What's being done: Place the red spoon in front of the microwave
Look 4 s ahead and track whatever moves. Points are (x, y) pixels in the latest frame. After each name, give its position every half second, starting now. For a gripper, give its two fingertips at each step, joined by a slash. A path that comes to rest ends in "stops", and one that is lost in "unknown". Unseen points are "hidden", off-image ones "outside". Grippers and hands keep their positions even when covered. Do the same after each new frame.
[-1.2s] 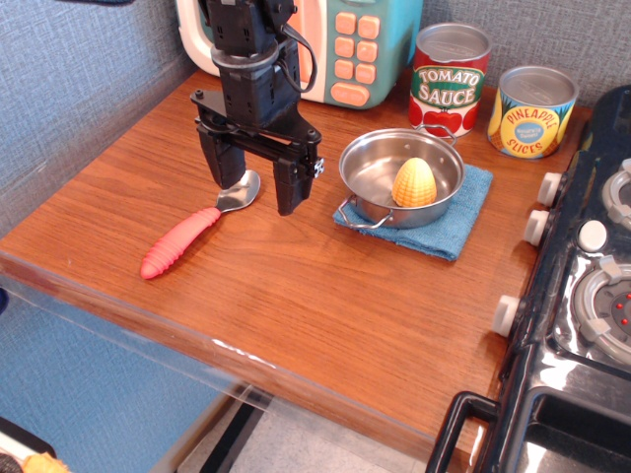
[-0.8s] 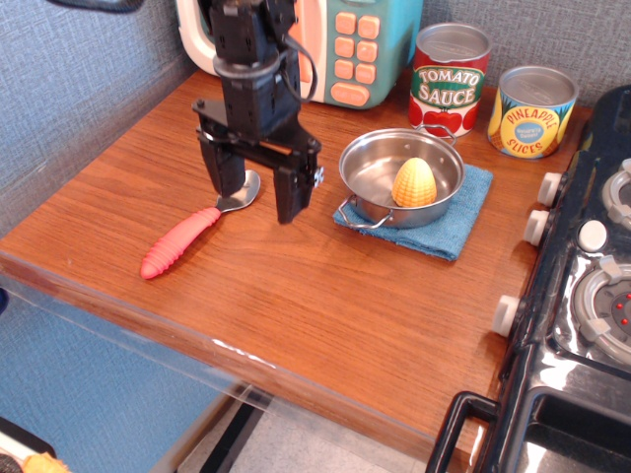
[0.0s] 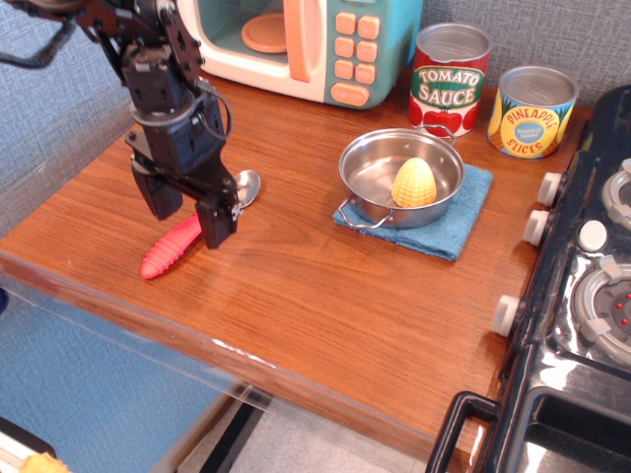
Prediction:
red-handled spoon: (198, 224) (201, 225) (208, 229) (229, 171) (194, 118) (183, 125) stops
black robot gripper: (163, 218)/(214, 247) (172, 237)/(216, 264) (183, 241)/(211, 257) (205, 180)/(228, 193) (171, 129)/(194, 141) (161, 135)/(183, 145) (162, 140)/(182, 150) (143, 109)/(185, 124) (131, 91)/(186, 108)

